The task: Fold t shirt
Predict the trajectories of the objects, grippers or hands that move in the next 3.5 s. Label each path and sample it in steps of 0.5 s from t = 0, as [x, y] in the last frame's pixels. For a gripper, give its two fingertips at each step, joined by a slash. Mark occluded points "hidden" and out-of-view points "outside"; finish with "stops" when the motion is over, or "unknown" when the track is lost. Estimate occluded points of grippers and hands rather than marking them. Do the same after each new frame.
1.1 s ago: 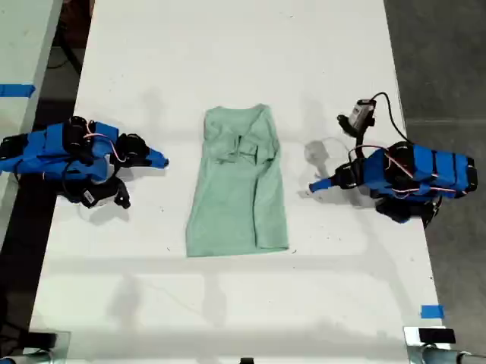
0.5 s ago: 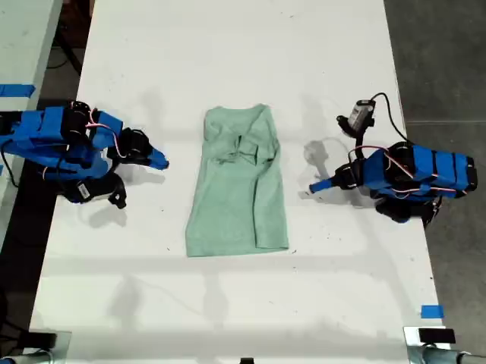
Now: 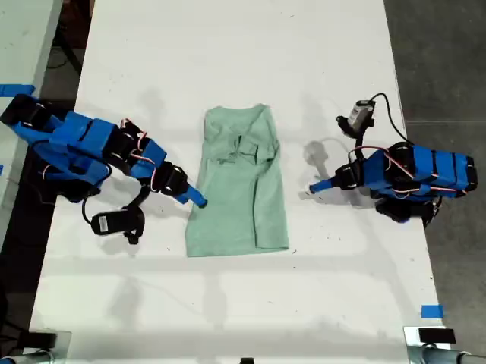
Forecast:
robot's left gripper: [197, 200]/[188, 198] [193, 225]/[181, 223] [195, 231]/[184, 229] [196, 229]/[196, 229] [228, 234]/[227, 234] [248, 228]/[236, 226] [204, 222]/[190, 220] [172, 191]/[161, 193]

